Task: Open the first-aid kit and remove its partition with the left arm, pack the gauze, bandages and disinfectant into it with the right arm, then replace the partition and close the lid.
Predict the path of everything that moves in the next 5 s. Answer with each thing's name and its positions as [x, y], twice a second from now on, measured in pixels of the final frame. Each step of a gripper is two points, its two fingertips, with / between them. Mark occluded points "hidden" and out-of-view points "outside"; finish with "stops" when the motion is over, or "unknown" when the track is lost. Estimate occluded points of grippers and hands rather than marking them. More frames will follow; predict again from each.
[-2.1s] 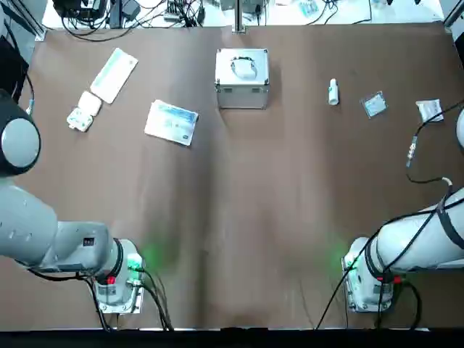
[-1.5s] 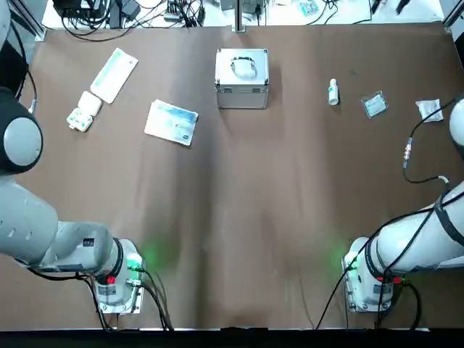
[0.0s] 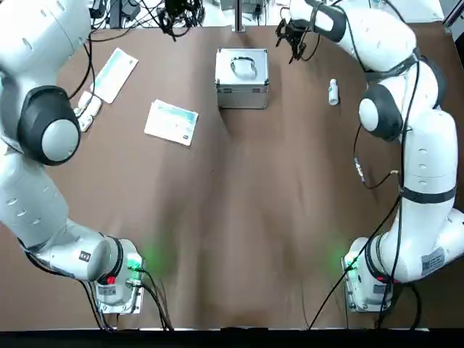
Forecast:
left gripper: [175, 41]/[183, 22] [202, 51]/[206, 32] [220, 57]/[221, 40] [228, 65]/[228, 48] [234, 71]/[233, 54] [235, 71]/[236, 57] [237, 70]/[237, 58] [237, 71]/[238, 59] [238, 71]/[238, 60] [238, 69]/[238, 62] [238, 67]/[238, 64]
right gripper: [276, 46]/[289, 63] [267, 50]/[278, 67] [264, 53]/[271, 69] [264, 56]/[270, 72] stops

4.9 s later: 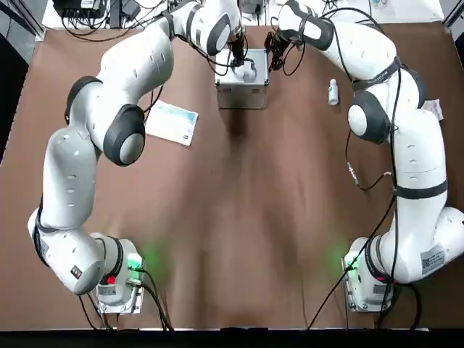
left gripper: [238, 67]/[238, 64] [238, 67]/[238, 64] [238, 65]/[238, 62] [240, 64]/[240, 61] [241, 64]/[241, 61] [241, 68]/[241, 65] [241, 73]/[241, 70] [242, 80]/[242, 72] [243, 90]/[243, 74] [244, 99]/[244, 81] [241, 108]/[242, 88]

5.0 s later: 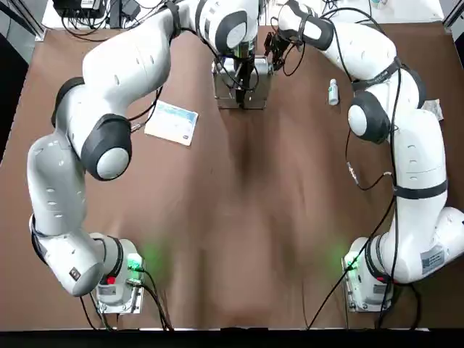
left gripper: [241, 108]/[242, 88] [237, 97]/[237, 76] [222, 75]/[223, 54] [208, 54]/[212, 33] [208, 36]/[210, 15] [210, 29]/[215, 11] [212, 40]/[230, 29] [215, 52]/[236, 46] [218, 62]/[240, 57] [220, 69]/[243, 65] [223, 74]/[245, 72]
right gripper: [265, 57]/[269, 72] [265, 57]/[269, 72] [265, 57]/[269, 72] [265, 56]/[270, 71] [273, 48]/[279, 63] [294, 32]/[302, 47] [340, 16]/[355, 16] [358, 5]/[378, 6] [357, 19]/[378, 21] [348, 44]/[368, 46] [335, 69]/[353, 72]

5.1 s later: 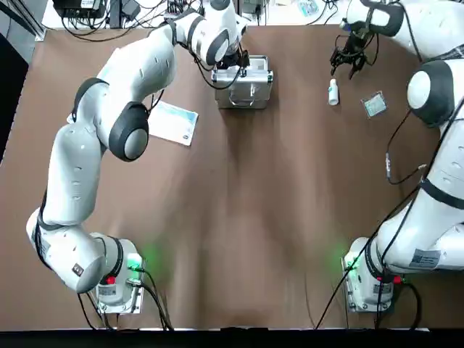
white partition tray: [242, 70] [242, 70] [242, 70] [242, 70] [242, 70] [242, 70] [242, 70] [242, 70] [242, 70] [242, 70] [243, 60]
left gripper: [223, 75]/[245, 74] [223, 76]/[245, 75] [223, 76]/[245, 75] [223, 76]/[244, 76] [224, 77]/[244, 77] [225, 78]/[244, 78] [225, 78]/[244, 79] [226, 78]/[244, 79] [229, 79]/[240, 79] [232, 78]/[235, 78] [233, 67]/[237, 67]
right gripper: [331, 75]/[349, 79] [329, 81]/[346, 85] [327, 87]/[344, 91] [326, 92]/[341, 96] [326, 92]/[341, 96] [325, 93]/[340, 97] [325, 94]/[339, 98] [324, 94]/[339, 98] stops

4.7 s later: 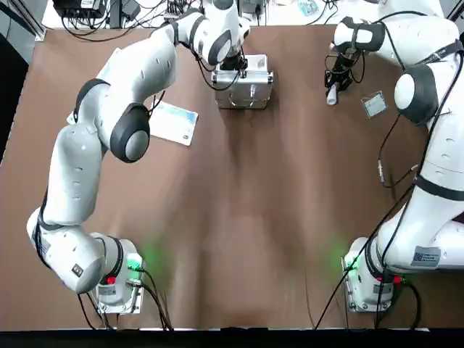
white partition tray: [242, 69] [244, 52] [231, 32] [201, 23] [170, 14] [169, 26] [172, 41] [173, 50] [173, 57] [173, 65] [173, 65]
small white disinfectant bottle: [333, 93] [330, 89] [314, 72] [290, 67] [267, 62] hidden hidden hidden hidden hidden hidden
left gripper: [231, 77]/[235, 77] [234, 59]/[238, 59] [221, 39]/[225, 38] [191, 29]/[194, 29] [161, 19]/[164, 19] [160, 31]/[163, 30] [163, 46]/[167, 45] [162, 51]/[168, 50] [160, 55]/[168, 54] [157, 56]/[167, 55] [135, 24]/[157, 22]
right gripper: [326, 96]/[336, 99] [324, 93]/[334, 95] [308, 74]/[318, 76] [285, 68]/[294, 71] [261, 62]/[271, 67] [255, 65]/[265, 70] [251, 68]/[262, 75] [269, 66]/[281, 73] [291, 63]/[304, 70] [314, 61]/[328, 67] [353, 71]/[367, 72]

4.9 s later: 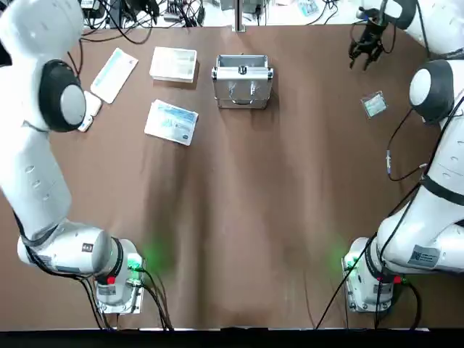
clear bag of bandages: [374, 105] [374, 105] [374, 105] [374, 105] [360, 94] [342, 80] [325, 66] [292, 59] [257, 53] [250, 67] hidden
right gripper: [350, 69]/[364, 70] [371, 82]/[382, 80] [378, 96]/[384, 93] [380, 104]/[383, 102] [366, 92]/[369, 91] [349, 76]/[351, 75] [331, 59]/[334, 59] [299, 52]/[301, 52] [264, 46]/[266, 46] [252, 60]/[257, 63] [249, 57]/[267, 67]

